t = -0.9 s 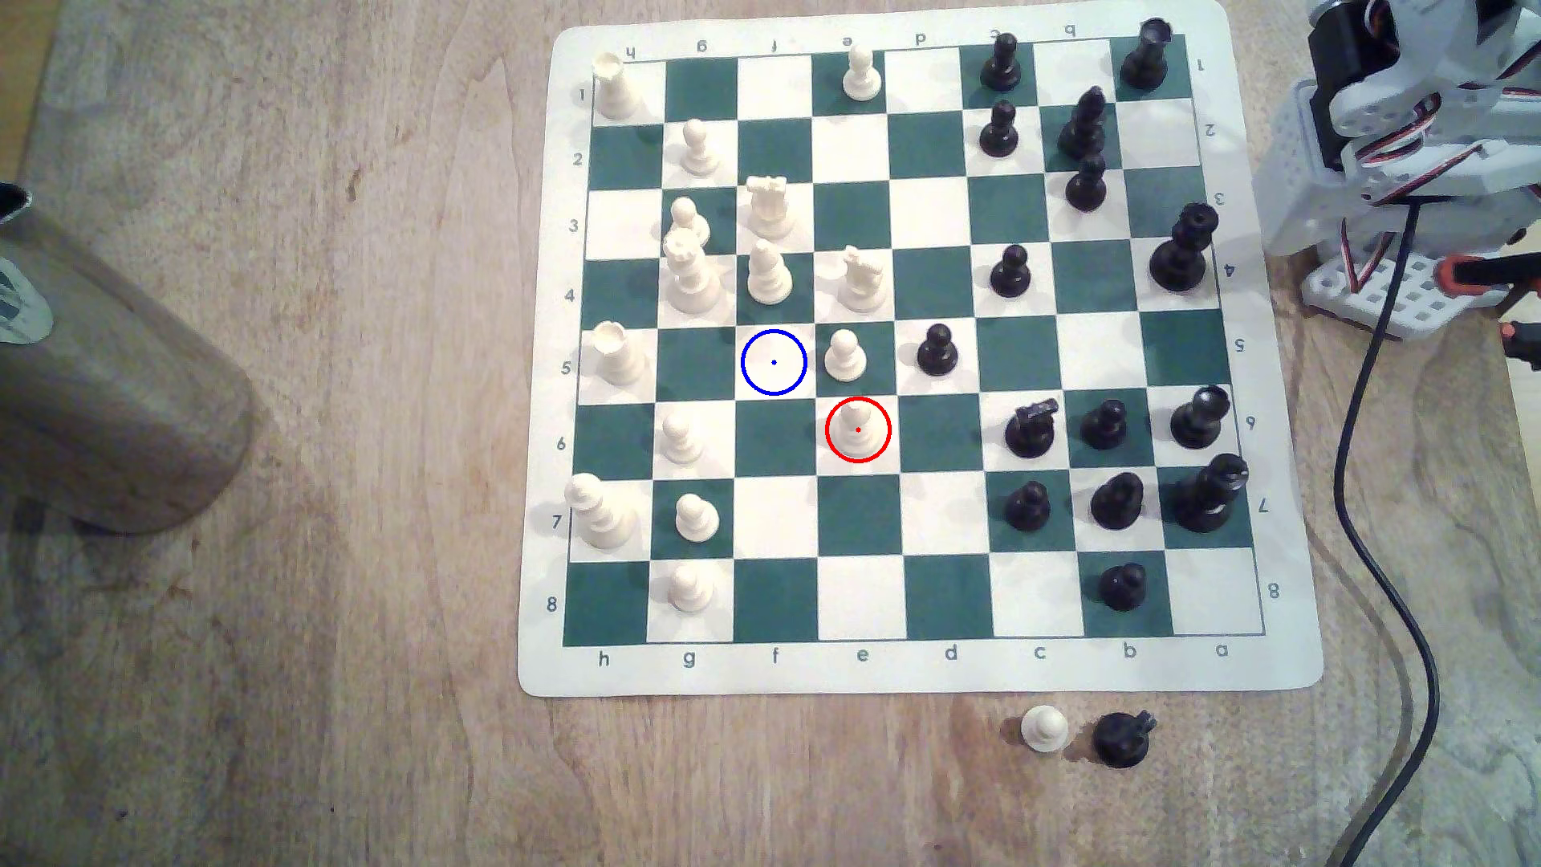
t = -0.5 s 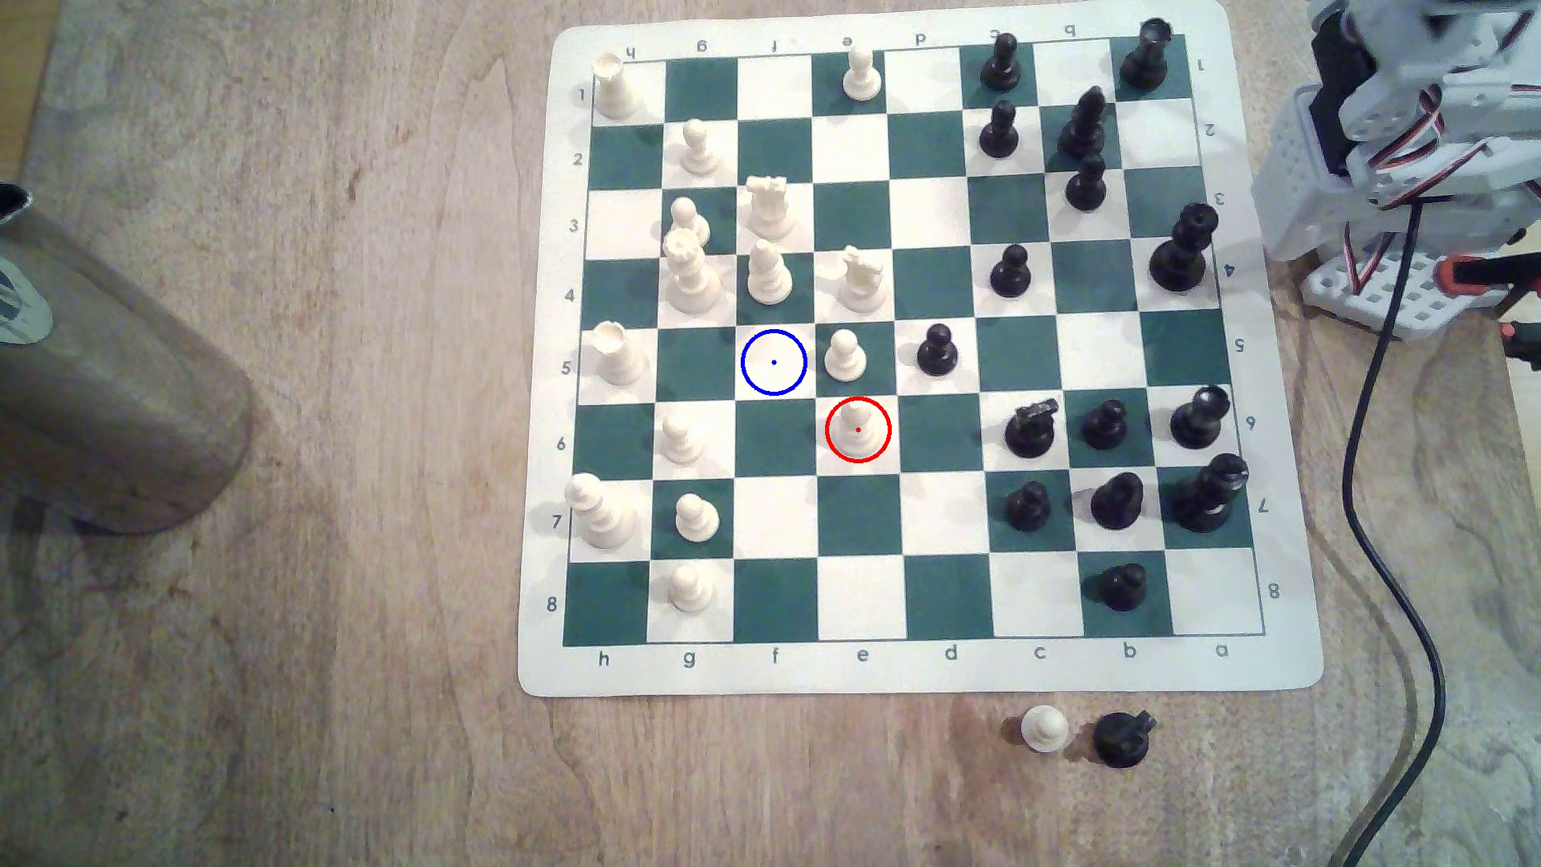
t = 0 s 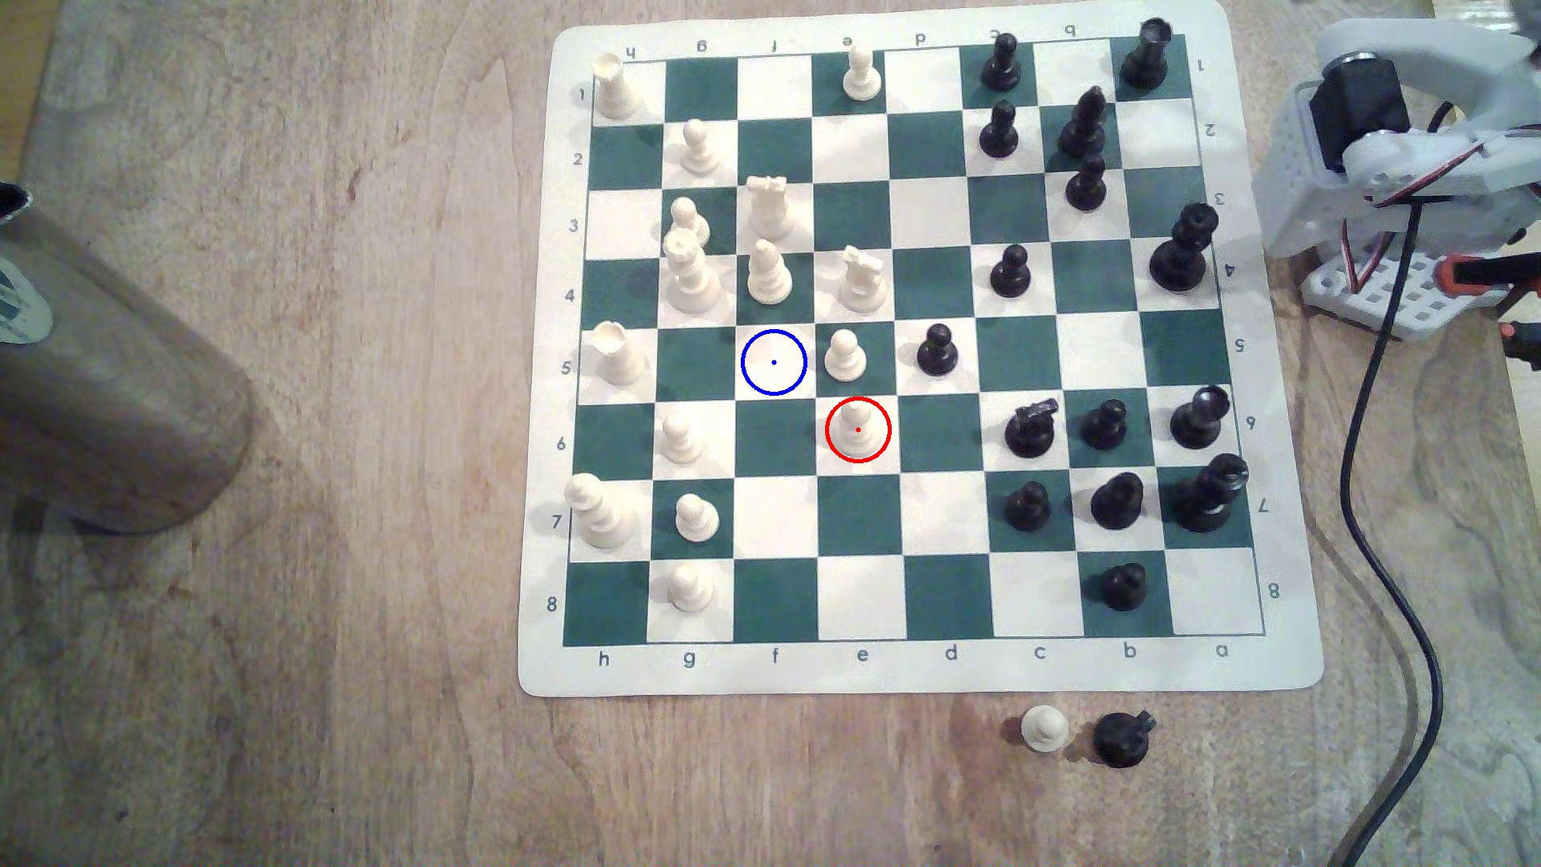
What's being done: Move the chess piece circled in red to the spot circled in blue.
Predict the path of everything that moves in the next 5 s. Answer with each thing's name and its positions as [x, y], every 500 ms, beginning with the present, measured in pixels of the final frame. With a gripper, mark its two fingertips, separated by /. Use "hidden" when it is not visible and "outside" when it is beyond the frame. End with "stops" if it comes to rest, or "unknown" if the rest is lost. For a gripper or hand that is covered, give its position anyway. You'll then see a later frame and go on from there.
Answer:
gripper: outside [976, 119]/[977, 119] [916, 297]/[930, 324] [892, 371]/[904, 394] [857, 392]/[868, 421] [841, 402]/[850, 431] [828, 411]/[836, 438] [830, 413]/[836, 434] [825, 411]/[825, 411] [829, 411]/[836, 437] [854, 429]/[863, 455]

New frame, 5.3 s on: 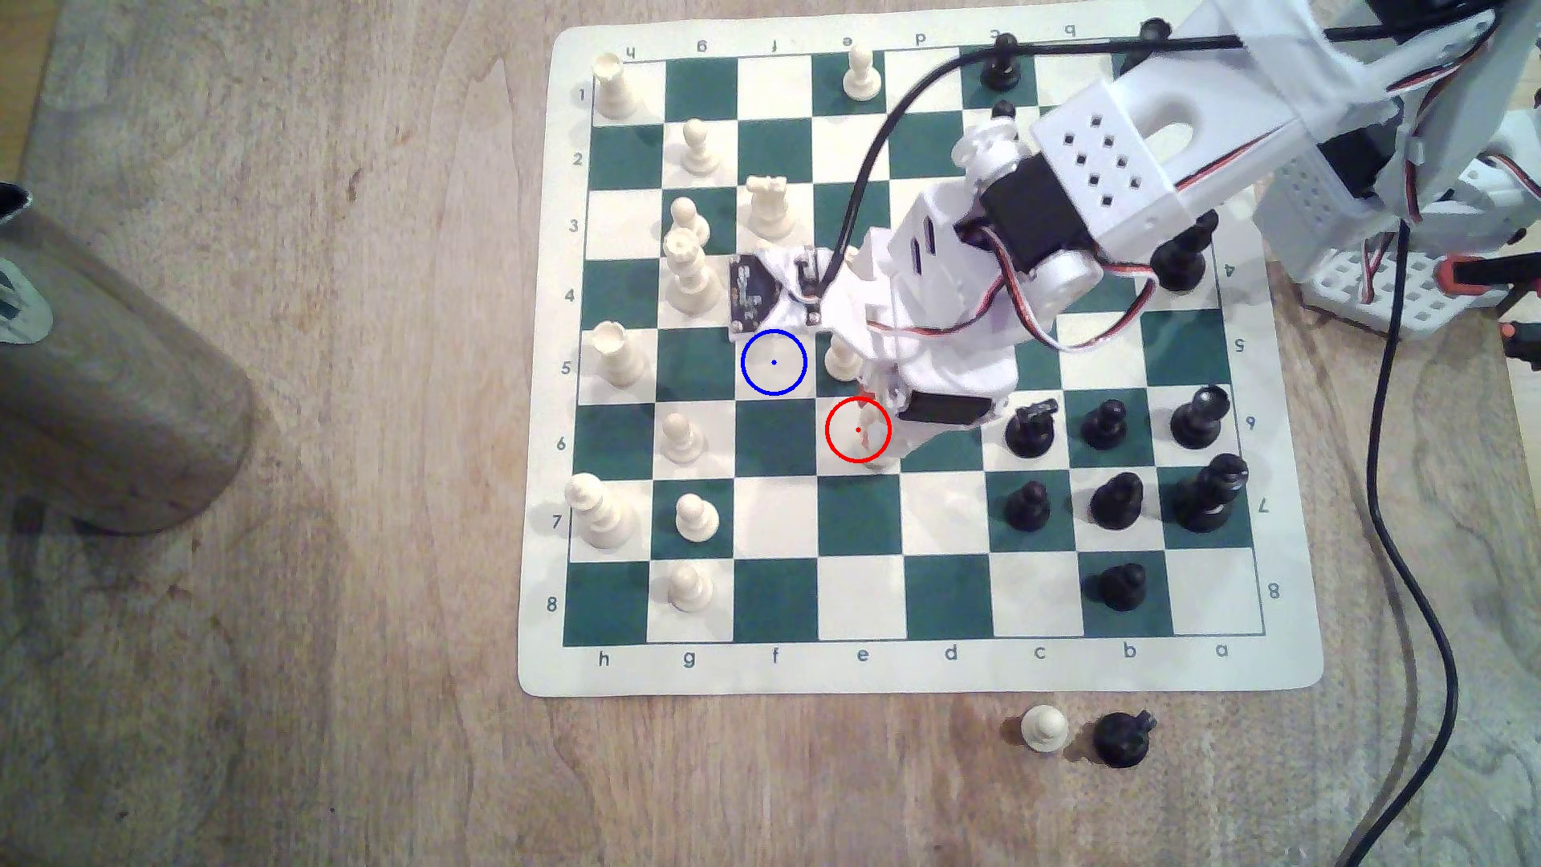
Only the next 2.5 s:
white pawn: [862, 431] [845, 410] [809, 372] [777, 349] stops
gripper: [854, 429]/[860, 447] [844, 402]/[848, 417] [777, 338]/[779, 353] [747, 312]/[749, 326] [754, 327]/[755, 341] [745, 328]/[747, 348]

